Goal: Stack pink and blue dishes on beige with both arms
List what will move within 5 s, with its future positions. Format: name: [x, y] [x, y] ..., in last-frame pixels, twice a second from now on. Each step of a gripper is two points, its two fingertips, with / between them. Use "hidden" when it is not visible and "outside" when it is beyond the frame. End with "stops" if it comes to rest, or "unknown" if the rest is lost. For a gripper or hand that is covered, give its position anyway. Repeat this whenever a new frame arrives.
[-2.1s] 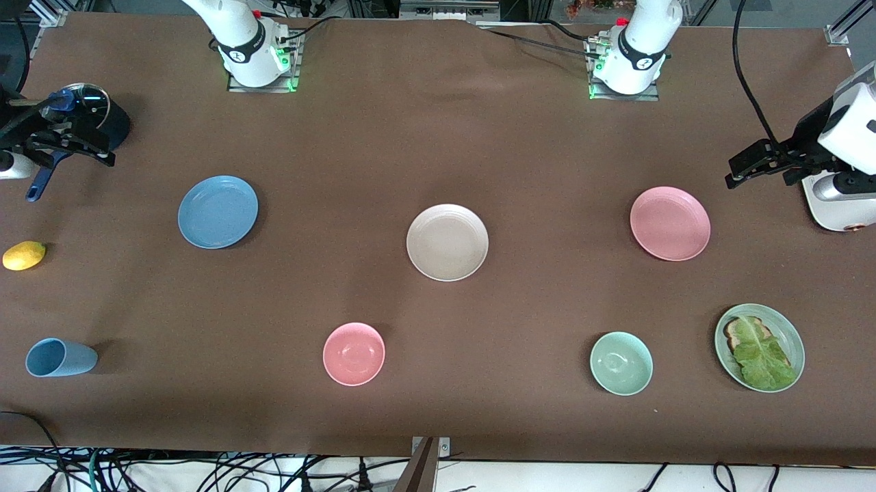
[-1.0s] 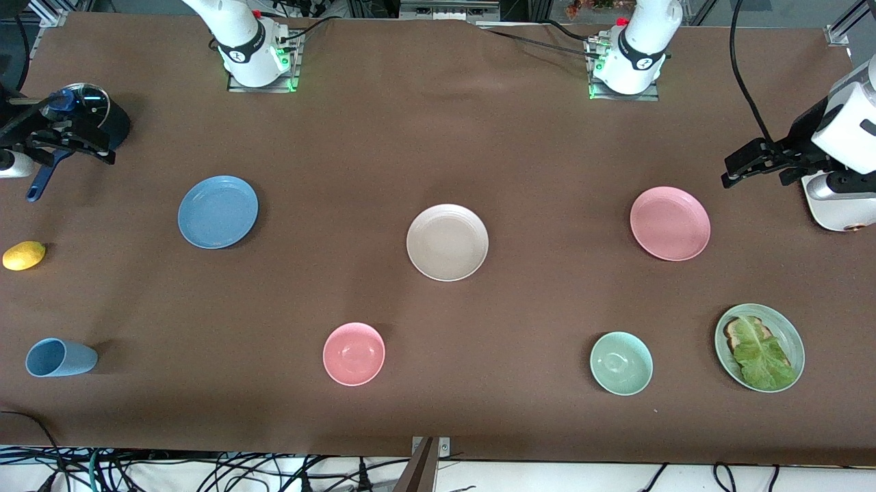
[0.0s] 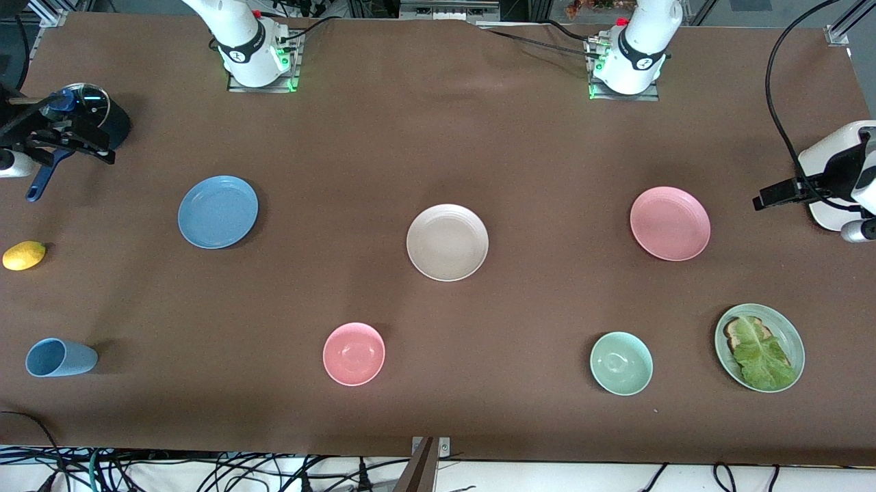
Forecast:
robot's left gripper: [757, 203]/[804, 197] [772, 212]/[814, 210] [758, 206]/[799, 205] [740, 212]/[776, 212] [723, 214]/[755, 216] [710, 220]/[739, 223] [705, 223]/[732, 226] [696, 226]/[722, 230] [689, 224]/[716, 227] [695, 224]/[715, 228] [701, 224]/[708, 225]

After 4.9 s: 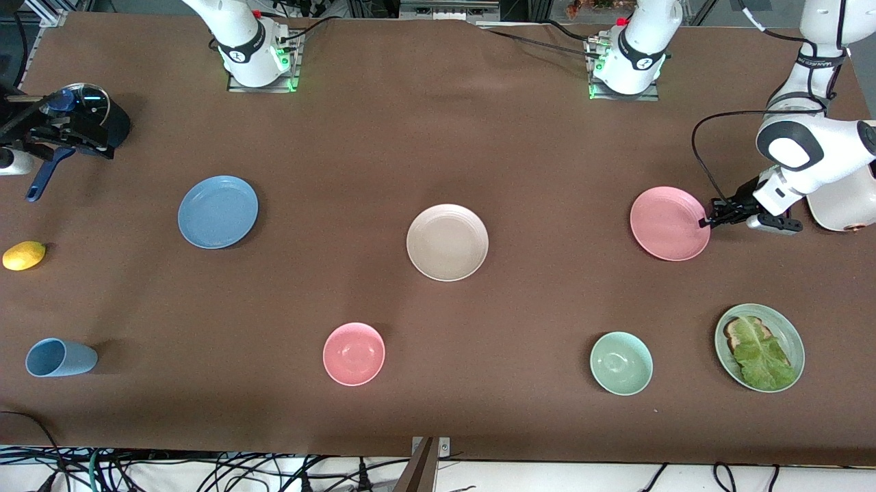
pink plate: [669, 224] [667, 223] [666, 223] [668, 226] [653, 230] [631, 231] [609, 229] [590, 229] [560, 226] [529, 229] [501, 236]
robot's left gripper: [701, 224]/[708, 226] [700, 224]/[705, 225] [701, 224]/[703, 224] [707, 228]/[708, 228] [692, 232]/[693, 232] [670, 232]/[672, 232] [646, 230]/[647, 230] [629, 228]/[631, 228] [599, 223]/[601, 223] [570, 224]/[572, 224] [541, 228]/[543, 228]

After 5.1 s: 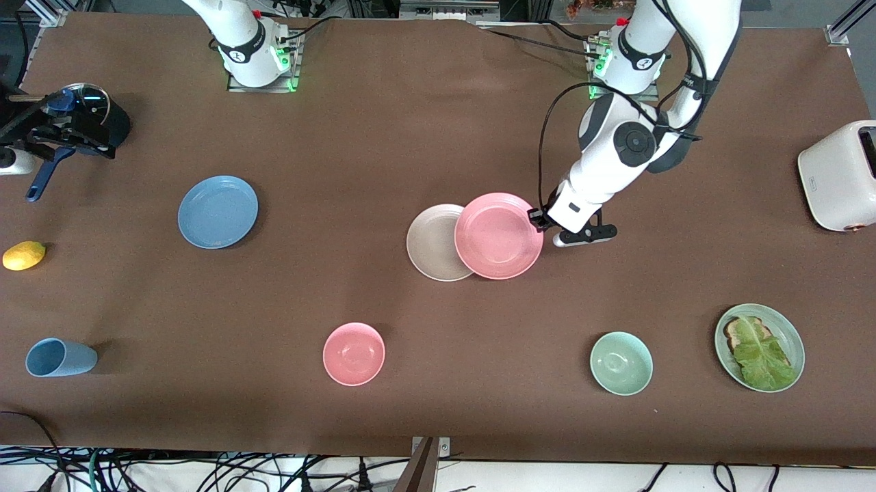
pink plate: [498, 236] [478, 244] [465, 244] [455, 242] [452, 243] [450, 248] stops
robot's left gripper: [538, 228]/[539, 228] [513, 234]/[515, 233] [503, 231]/[505, 231] [492, 229]/[494, 228] [487, 230]/[489, 229] [487, 240]/[500, 236] [486, 244]/[516, 237] [531, 250]/[565, 247] [600, 253]/[637, 254] [660, 250]/[698, 252] [703, 231]/[746, 232]
robot's right gripper: [59, 159]/[114, 157] [59, 159]/[114, 157] [59, 159]/[114, 157] [59, 159]/[114, 157] [59, 159]/[114, 157] [60, 159]/[114, 157] [60, 159]/[114, 157] [59, 159]/[114, 157] [58, 159]/[113, 157] [58, 160]/[113, 158] [92, 182]/[140, 181]

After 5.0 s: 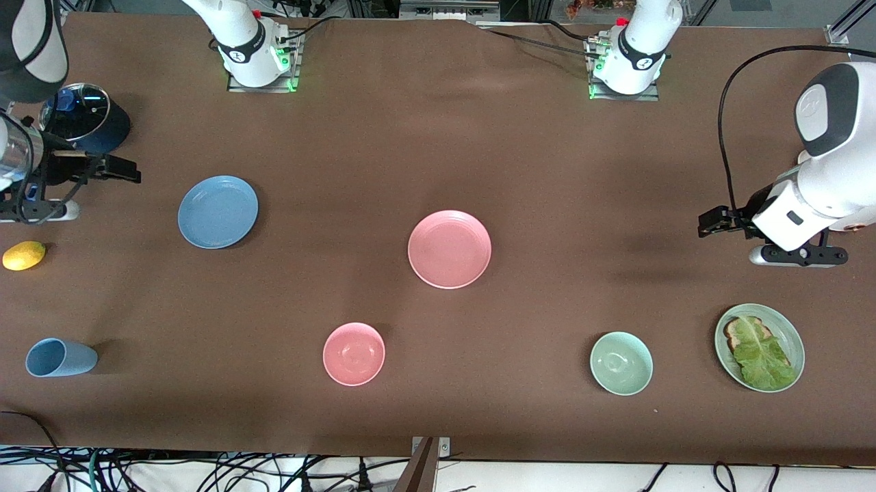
blue plate: [218, 212] [218, 212] [218, 212] [218, 212] [218, 212] [218, 214] [218, 219] [215, 225] [274, 221] [357, 228] [423, 237]
robot's left gripper: [702, 231]/[745, 233] [734, 215]/[785, 216] [740, 189]/[795, 191] [747, 177]/[803, 179] [732, 177]/[785, 174] [735, 175]/[790, 177] [737, 175]/[790, 177] stops
robot's right gripper: [91, 181]/[140, 180] [112, 205]/[152, 209] [146, 200]/[178, 207] [158, 211]/[186, 213] [167, 213]/[190, 214] [180, 214]/[188, 215] [184, 216]/[185, 216] [176, 222]/[177, 221] [224, 221]/[226, 221] [323, 220]/[325, 220] [393, 237]/[395, 237]

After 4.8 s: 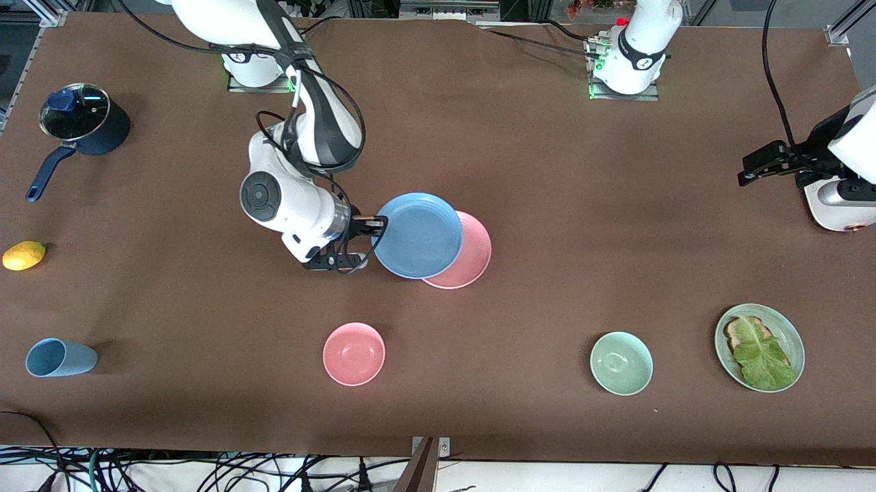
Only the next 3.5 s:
blue plate: [416, 235] [437, 242] [452, 248] stops
robot's right gripper: [375, 234]/[377, 234] [408, 239]/[410, 239] [413, 245]/[415, 245] [402, 246]/[419, 245] [335, 242]/[374, 239] [212, 214]/[258, 214] [145, 196]/[192, 193] [141, 187]/[190, 188]

